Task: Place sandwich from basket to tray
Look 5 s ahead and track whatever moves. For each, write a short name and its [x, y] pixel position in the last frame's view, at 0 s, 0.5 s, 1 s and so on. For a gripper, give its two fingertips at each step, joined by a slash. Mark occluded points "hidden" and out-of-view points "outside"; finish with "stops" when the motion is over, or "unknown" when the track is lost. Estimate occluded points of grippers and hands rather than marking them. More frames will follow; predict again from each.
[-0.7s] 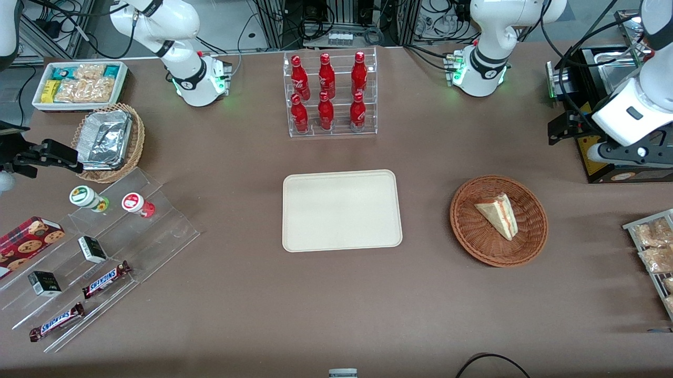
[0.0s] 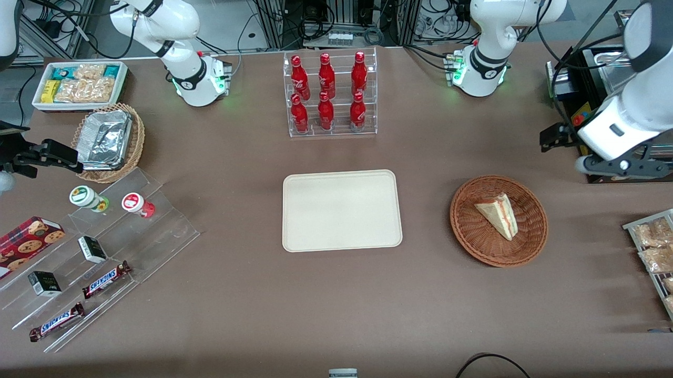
triangular sandwich: [498, 214] [498, 214] [498, 214] [498, 215] [498, 216] [498, 216] [499, 216] [499, 216] [500, 214] [485, 213] [451, 211]
gripper: [544, 149]/[586, 152] [517, 174]/[554, 172] [506, 190]/[538, 181] [502, 203]/[526, 187] [499, 206]/[522, 189] [494, 207]/[516, 191] [489, 210]/[511, 194] [486, 213]/[507, 197] [492, 208]/[499, 203] [491, 197]/[495, 195] [462, 190]/[467, 189]

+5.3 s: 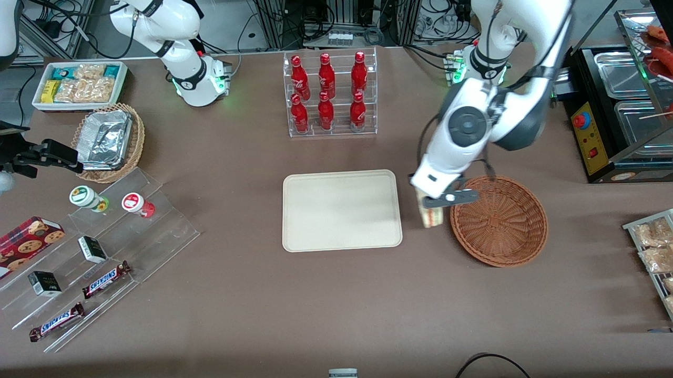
triangular sandwich: [430, 210] [384, 211] [353, 213] [344, 214] [339, 216] stops
gripper: [427, 187]/[432, 186] [374, 188]/[379, 188] [347, 191]/[352, 190] [341, 195]/[345, 195] [337, 200]/[341, 200] [335, 202]/[342, 202] [322, 202]/[347, 200] [332, 195]/[363, 195] [393, 193]/[428, 195] [448, 186]/[484, 190] [487, 161]/[525, 163]

